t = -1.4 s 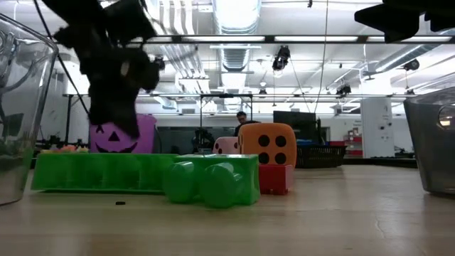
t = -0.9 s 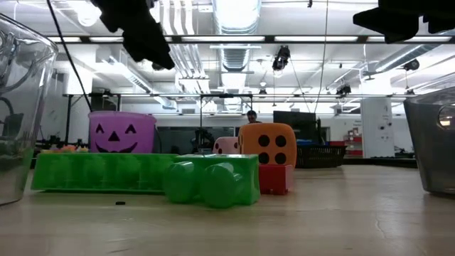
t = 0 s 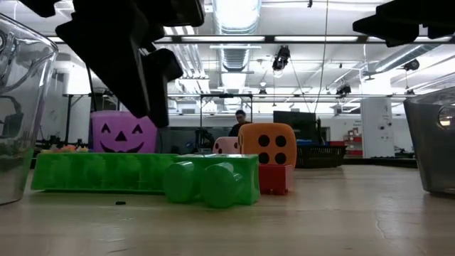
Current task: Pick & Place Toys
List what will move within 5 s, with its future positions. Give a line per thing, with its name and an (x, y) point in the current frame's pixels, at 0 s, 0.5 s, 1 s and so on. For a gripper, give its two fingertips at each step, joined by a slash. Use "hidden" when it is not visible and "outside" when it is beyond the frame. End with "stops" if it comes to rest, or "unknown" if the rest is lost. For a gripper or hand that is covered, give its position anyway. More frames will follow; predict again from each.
long green toy block: (114, 173) (114, 173) (114, 173) (114, 173) (114, 173) (114, 173) (129, 172) (149, 155) (198, 105) (263, 42) (298, 2)
clear plastic bin: (18, 108) (22, 109) (26, 109) (28, 110) (28, 110) (26, 110) stops
robot's left gripper: (163, 127)/(142, 117) (160, 153)/(137, 149) (169, 132)/(153, 131) (203, 108)/(191, 101) (192, 134)/(173, 128) (174, 159)/(149, 161) (171, 168)/(155, 174) (172, 162)/(166, 164) (210, 105)/(207, 106) outside outside
robot's right gripper: (375, 16)/(354, 29) (372, 20)/(353, 31) (371, 13)/(352, 26) (371, 11)/(352, 25) (371, 13)/(352, 26) (371, 14)/(352, 27) (370, 15)/(352, 28) (369, 16)/(351, 28) (369, 19)/(352, 31) (370, 22)/(350, 36) (346, 16)/(337, 31)

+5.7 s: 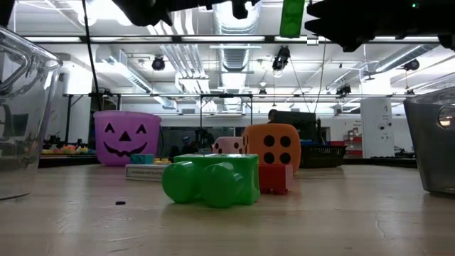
long green toy block: (293, 3) (293, 4) (294, 7) (295, 7) (305, 16) (395, 18) (439, 20) (448, 111) (452, 170) stops
robot's left gripper: outside outside outside outside (197, 49)/(196, 35) (192, 61)/(191, 48) (192, 63)/(191, 51) (192, 64)/(191, 51) (192, 64)/(191, 51) (193, 64)/(189, 46) (204, 83)/(210, 76)
robot's right gripper: (305, 12)/(303, 26) (279, 18)/(280, 30) (277, 25)/(277, 30) (278, 24)/(277, 30) (289, 41)/(283, 48) (416, 50)/(392, 64) outside outside outside outside outside

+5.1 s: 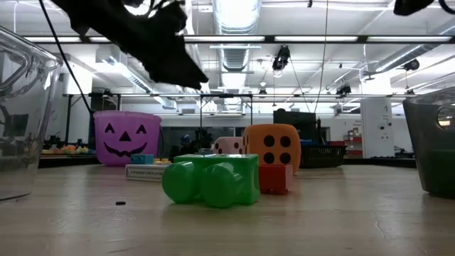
two-stud green toy block: (213, 180) (213, 180) (213, 180) (213, 180) (213, 180) (213, 180) (219, 179) (230, 177) (231, 176) (239, 132) (265, 83)
robot's left gripper: (201, 89)/(207, 83) (175, 123)/(175, 115) (202, 102)/(178, 93) (206, 135)/(168, 130) (213, 156)/(171, 154) (219, 174)/(180, 180) (218, 185)/(196, 196) (218, 184)/(200, 195) (219, 181)/(203, 191) (226, 142)/(212, 147) (255, 99)/(248, 99)

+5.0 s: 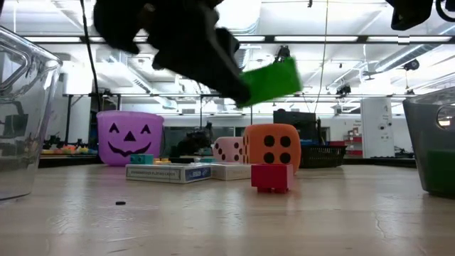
two-stud green toy block: (265, 83) (279, 81) (290, 79) (285, 70) (267, 59) (250, 60) (250, 60) (250, 60) (250, 60) (250, 60) (257, 41)
robot's left gripper: (255, 99)/(248, 99) (287, 79)/(291, 76) (280, 90)/(285, 90) (280, 82)/(284, 82) (255, 72)/(258, 70) (243, 74)/(245, 70) (244, 74)/(244, 70) (245, 73)/(246, 68) (244, 74)/(245, 70) (243, 76)/(244, 72) (236, 40)/(235, 28)
robot's right gripper: outside outside/(354, 7) (333, 29)/(323, 41) (332, 39)/(319, 50) (323, 53)/(311, 61) (289, 48)/(284, 58) (277, 45)/(270, 58) (264, 45)/(257, 60) (246, 53)/(242, 65) (246, 57)/(245, 63) (257, 50)/(252, 57)

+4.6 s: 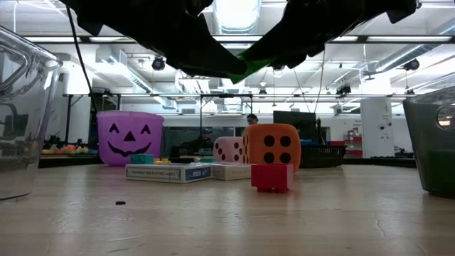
two-stud green toy block: (250, 60) (258, 36) (295, 22) (375, 26) hidden hidden hidden hidden hidden hidden hidden
robot's left gripper: (243, 75)/(244, 72) (229, 25)/(226, 10) (192, 20)/outside (193, 28)/(186, 10) (193, 30)/(186, 13) (193, 32)/(188, 16) (194, 33)/(188, 16) (198, 50)/(195, 34) (204, 89)/(210, 78) (167, 130)/(182, 124) (159, 144)/(176, 136)
robot's right gripper: (247, 57)/(245, 63) (257, 45)/(252, 53) (298, 4)/(285, 18) (388, 4)/(365, 23) outside outside outside outside outside outside outside

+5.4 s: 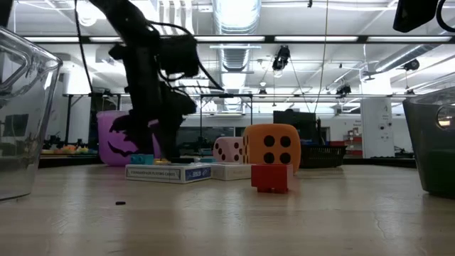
small yellow toy piece: (163, 164) (172, 151) (181, 138) (197, 114) (238, 46) (230, 38) (231, 43) (231, 43) (231, 41) (234, 26) (242, 21)
robot's left gripper: (152, 162)/(169, 161) (155, 171)/(168, 173) (160, 170)/(167, 171) (201, 116)/(206, 114) (239, 53)/(241, 48) (232, 46)/(233, 39) (234, 51)/(235, 44) (234, 52)/(235, 45) (234, 52)/(234, 45) (229, 74)/(228, 65) (220, 82)/(219, 76)
robot's right gripper: outside outside outside outside outside/(305, 18) (256, 27)/(252, 47) (235, 22)/(232, 43) (218, 21)/(217, 39) (218, 23)/(217, 32) (223, 8)/(220, 17) (261, 5)/(251, 18)

